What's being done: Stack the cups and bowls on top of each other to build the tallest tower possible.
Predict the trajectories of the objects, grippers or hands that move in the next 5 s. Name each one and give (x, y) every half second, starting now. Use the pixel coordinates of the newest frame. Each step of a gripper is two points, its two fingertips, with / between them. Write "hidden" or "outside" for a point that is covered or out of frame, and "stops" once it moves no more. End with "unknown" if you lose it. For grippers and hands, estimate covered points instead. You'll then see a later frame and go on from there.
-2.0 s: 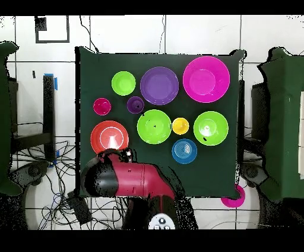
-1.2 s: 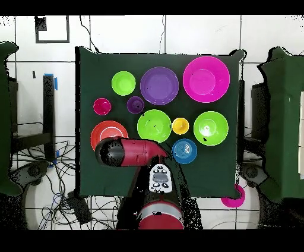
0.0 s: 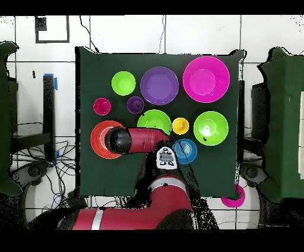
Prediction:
small purple cup: (135, 105) (135, 105) (135, 105) (135, 105) (135, 105) (135, 105) (135, 105) (133, 108) (138, 112) (136, 107) (134, 102)
large green bowl: (154, 126) (156, 125) (156, 125) (156, 125) (156, 125) (156, 125) (156, 125) (156, 125) (160, 127) stops
small yellow cup: (181, 126) (182, 126) (182, 126) (182, 126) (182, 126) (182, 126) (182, 126) (182, 126) (186, 126) stops
gripper: (126, 135)/(135, 134) (127, 127)/(136, 126) (124, 125)/(132, 124) (117, 122)/(126, 121) (116, 111)/(125, 109) (120, 102)/(129, 101) (121, 107)/(130, 105) (122, 114)/(131, 113) (128, 116)/(129, 116) (129, 113)/(129, 113) (127, 108)/(127, 108)

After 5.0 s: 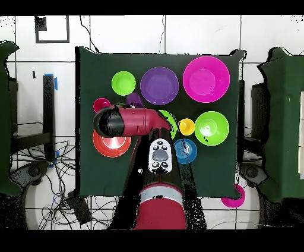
small purple cup: (134, 102) (131, 103) (129, 105) hidden hidden hidden hidden hidden hidden (138, 133) (138, 133)
gripper: (127, 108)/(127, 108) (124, 109)/(124, 109) (121, 111)/(125, 110) (120, 112)/(130, 110) (120, 112)/(130, 110) (120, 112)/(130, 110) (122, 115)/(132, 113) (130, 133)/(139, 132) (133, 142)/(142, 142) (134, 141)/(142, 142) (131, 138)/(140, 139)

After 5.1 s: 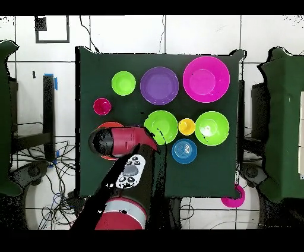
gripper: (130, 137)/(139, 138) (130, 134)/(139, 135) (130, 124)/(139, 125) (131, 119)/(140, 121) (133, 127)/(141, 128) (130, 129)/(138, 130) (130, 127)/(139, 128) (132, 119)/(141, 121) (133, 113)/(141, 115) (133, 115)/(142, 117) (134, 122)/(143, 123)

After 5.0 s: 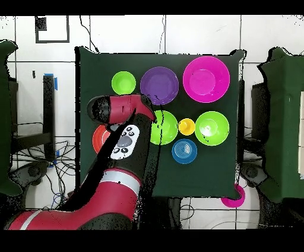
gripper: (134, 122)/(143, 123) (135, 126)/(143, 127) (135, 127)/(143, 128) (140, 126)/(140, 126) (139, 124)/(139, 124) (136, 123)/(143, 124) (136, 123)/(143, 124) (133, 125)/(141, 126) (131, 123)/(139, 124) (132, 125)/(140, 126) (133, 127)/(141, 128)

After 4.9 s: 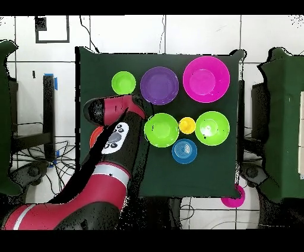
small purple cup: hidden (134, 136) (135, 138) hidden hidden hidden (130, 113) (106, 116) (102, 125) (100, 128) (102, 127)
orange bowl: (109, 143) (109, 143) (108, 143) (105, 148) stops
gripper: (132, 126)/(140, 127) (133, 127)/(141, 128) (132, 130)/(138, 131) (134, 130)/(134, 130) (133, 130)/(133, 130) (139, 122)/(139, 122) (141, 116)/(141, 116) (116, 117)/(116, 117) (110, 124)/(110, 124) (110, 130)/(110, 130) (111, 128)/(111, 128)

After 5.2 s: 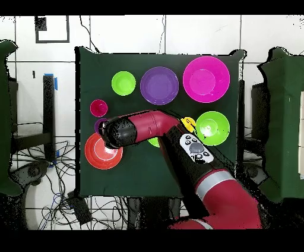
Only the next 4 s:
small purple cup: (103, 127) (107, 124) (111, 123) (116, 123) (120, 124) stops
gripper: (113, 127)/(113, 127) (116, 124)/(116, 124) (120, 122)/(120, 122) (125, 122)/(125, 122) (129, 124)/(129, 124) (126, 126)/(131, 126) (124, 126)/(133, 126) (124, 123)/(134, 123) (125, 119)/(135, 118)

